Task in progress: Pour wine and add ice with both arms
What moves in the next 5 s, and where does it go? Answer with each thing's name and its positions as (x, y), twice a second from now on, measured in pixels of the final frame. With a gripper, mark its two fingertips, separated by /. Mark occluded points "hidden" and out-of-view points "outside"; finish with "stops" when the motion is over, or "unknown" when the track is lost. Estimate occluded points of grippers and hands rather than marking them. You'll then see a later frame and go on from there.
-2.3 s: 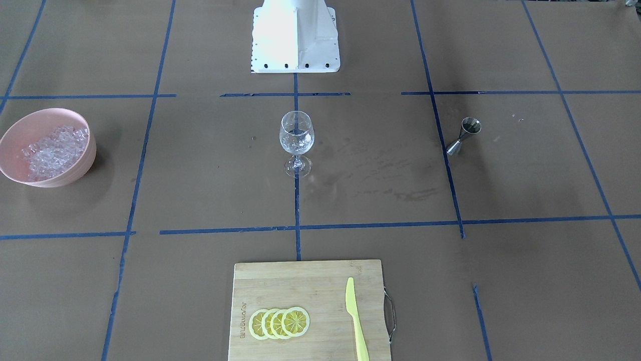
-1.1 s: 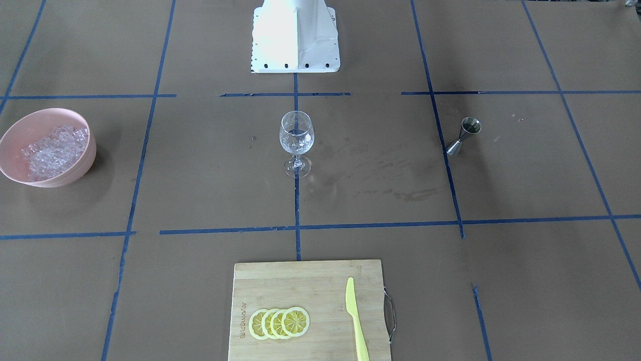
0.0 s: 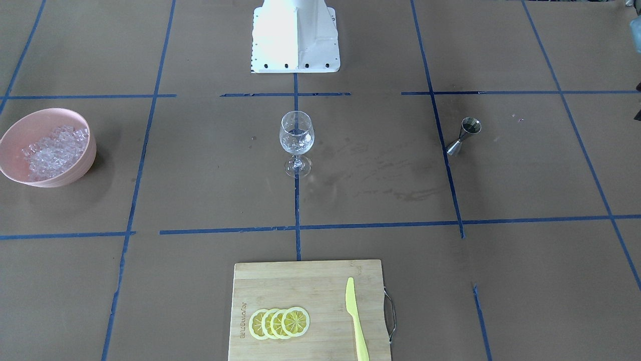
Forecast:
robot's left gripper: outside (582, 156)/(536, 137) (536, 149)/(493, 136) (508, 133)/(469, 123) (497, 130)/(460, 123) (490, 132)/(455, 127) (481, 138)/(448, 134) (477, 141)/(446, 137) (474, 143)/(449, 140) (471, 144)/(453, 142) (469, 144)/(452, 142)

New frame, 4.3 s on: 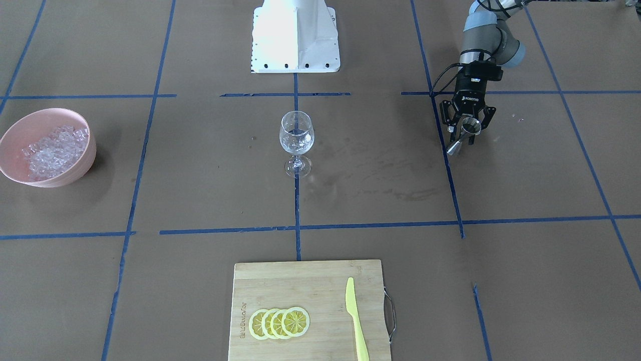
steel jigger: (464, 135) (464, 135) (464, 135) (463, 134) (451, 133) (438, 131) (424, 128) (390, 129) (355, 129) (341, 129) (339, 129)
robot's left gripper: (471, 144)/(453, 142) (469, 144)/(452, 142) (468, 145)/(452, 142) (463, 143)/(455, 142) (461, 140)/(453, 138) (448, 132)/(440, 131) (425, 141)/(417, 138) (387, 146)/(379, 143) (354, 144)/(346, 142) (344, 143)/(336, 142) (343, 141)/(337, 142)

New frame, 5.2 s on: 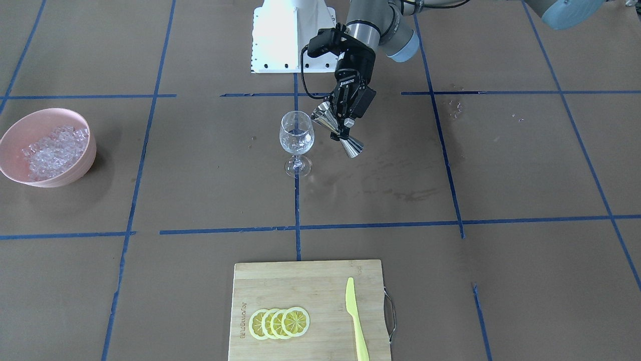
steel jigger: (338, 129) (333, 127) (329, 125) (327, 124) (326, 123) (326, 121) (328, 114) (330, 108) (377, 118) (434, 126) (493, 128)
robot's left gripper: (343, 141)/(336, 142) (338, 140)/(333, 141) (332, 136)/(329, 138) (329, 134)/(328, 137) (328, 132)/(328, 135) (328, 130)/(328, 134) (326, 123)/(326, 127) (330, 115)/(328, 119) (368, 127)/(365, 130) (450, 138)/(445, 139) (510, 136)/(502, 134)

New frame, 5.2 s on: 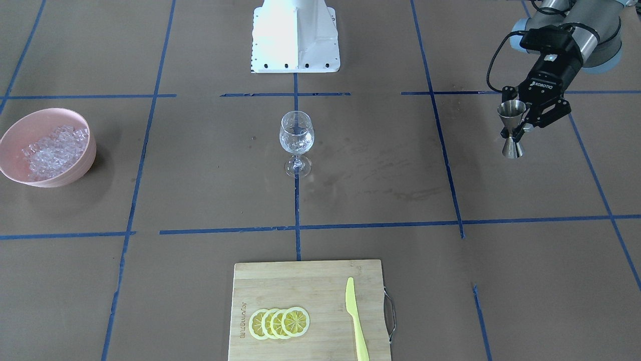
steel jigger: (513, 128) (516, 137) (505, 137) (493, 137) (483, 136) (476, 133) (469, 131) (464, 129) stops
robot's left gripper: (514, 140)/(505, 137) (515, 150)/(506, 146) (502, 152)/(494, 148) (492, 151)/(484, 147) (479, 145)/(472, 142) (472, 142)/(465, 140) (465, 139)/(458, 136) (462, 139)/(455, 136) (462, 139)/(454, 135) (477, 139)/(449, 128) (489, 133)/(455, 121)

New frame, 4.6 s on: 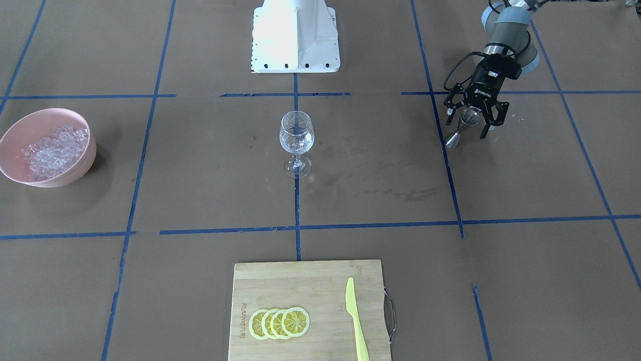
robot's left gripper: (481, 138)/(449, 125) (490, 131)/(456, 120) (489, 128)/(453, 114) (533, 153)/(493, 139) outside/(594, 164) outside outside outside outside outside outside
robot's right gripper: outside outside outside outside outside outside outside outside outside (10, 147)/outside (47, 145)/(7, 160)

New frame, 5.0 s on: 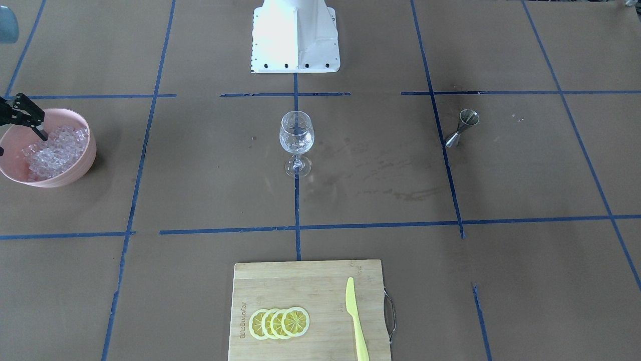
clear ice cube: (48, 150) (48, 150) (48, 150) (49, 150) (50, 149) (59, 143) (125, 130) (200, 117) (253, 111) (287, 113) (294, 120)
robot's right gripper: (48, 145)/(8, 160) (64, 147)/(25, 161) (65, 151)/(38, 161) (65, 152)/(39, 162) (60, 156)/(51, 159) (69, 147)/(59, 151) (112, 134)/(101, 139) (205, 118)/(194, 121) (276, 113)/(265, 116) (297, 114)/(286, 116) (302, 116)/(289, 118)

